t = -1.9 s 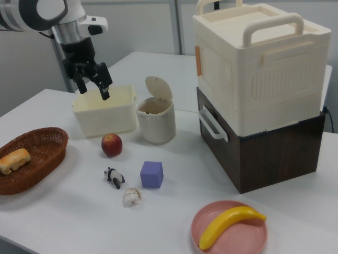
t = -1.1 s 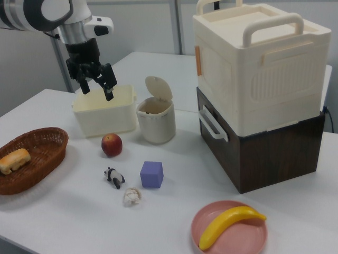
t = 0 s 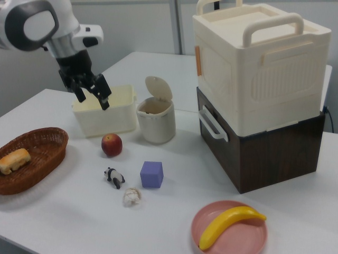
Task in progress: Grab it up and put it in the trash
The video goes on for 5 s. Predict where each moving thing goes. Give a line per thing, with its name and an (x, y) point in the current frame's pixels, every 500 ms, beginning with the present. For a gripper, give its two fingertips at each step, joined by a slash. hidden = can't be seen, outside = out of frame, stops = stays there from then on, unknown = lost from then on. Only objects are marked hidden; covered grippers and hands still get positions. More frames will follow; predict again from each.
crumpled white paper ball: (132, 197) (132, 197) (132, 197) (132, 197) (132, 197) (132, 197) (132, 197) (132, 197) (132, 197) (137, 188) (141, 179)
gripper: (106, 108)/(85, 101) (124, 139)/(105, 129) (128, 154)/(109, 145) (136, 163)/(118, 153) (140, 170)/(121, 161) (141, 179)/(122, 169) (141, 185)/(123, 175) (143, 194)/(125, 183) (144, 201)/(126, 191) (141, 200)/(133, 196) (141, 196)/(137, 193)

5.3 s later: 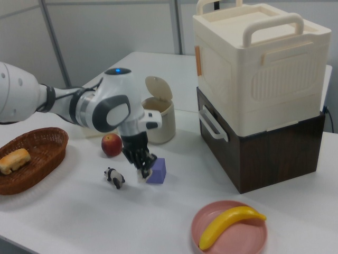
crumpled white paper ball: (144, 174) (142, 141) (141, 109) (144, 100) (148, 100) (151, 101) (154, 102) hidden hidden hidden hidden
gripper: (147, 178)/(143, 177) (142, 132)/(138, 131) (142, 108)/(139, 107) (146, 103)/(143, 102) (155, 98)/(152, 98) (160, 101)/(156, 100) (158, 102)/(154, 101) (165, 102)/(146, 99) (157, 98)/(137, 96) (126, 94)/(105, 91) (116, 96)/(96, 90)

